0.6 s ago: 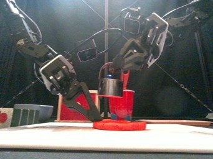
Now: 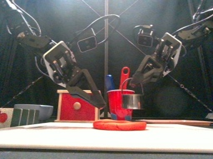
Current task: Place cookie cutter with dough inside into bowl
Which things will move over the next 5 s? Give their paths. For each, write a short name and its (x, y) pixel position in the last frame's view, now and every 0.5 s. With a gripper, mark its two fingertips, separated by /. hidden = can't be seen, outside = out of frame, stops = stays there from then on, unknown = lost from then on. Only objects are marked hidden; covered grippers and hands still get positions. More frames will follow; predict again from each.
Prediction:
metal cookie cutter with dough inside: (132, 98) (137, 106) (142, 114) (142, 114) (142, 114) (142, 114) (142, 114) (134, 107) (109, 92) (66, 80) (41, 84)
left gripper: (102, 108)/(104, 106) (93, 110)/(96, 108) (84, 113)/(87, 110) (84, 113)/(87, 111) (83, 114)/(86, 111) (83, 114)/(86, 111) (83, 113)/(86, 111) (79, 108)/(82, 106) (63, 105)/(66, 103) (40, 93)/(44, 91) (24, 91)/(28, 89)
right gripper: (132, 84)/(133, 86) (136, 92)/(137, 94) (140, 101)/(142, 102) (141, 99)/(143, 101) (142, 97)/(143, 99) (142, 97)/(143, 98) (141, 96)/(143, 98) (133, 91)/(135, 92) (110, 76)/(112, 78) (65, 67)/(67, 68) (37, 72)/(39, 73)

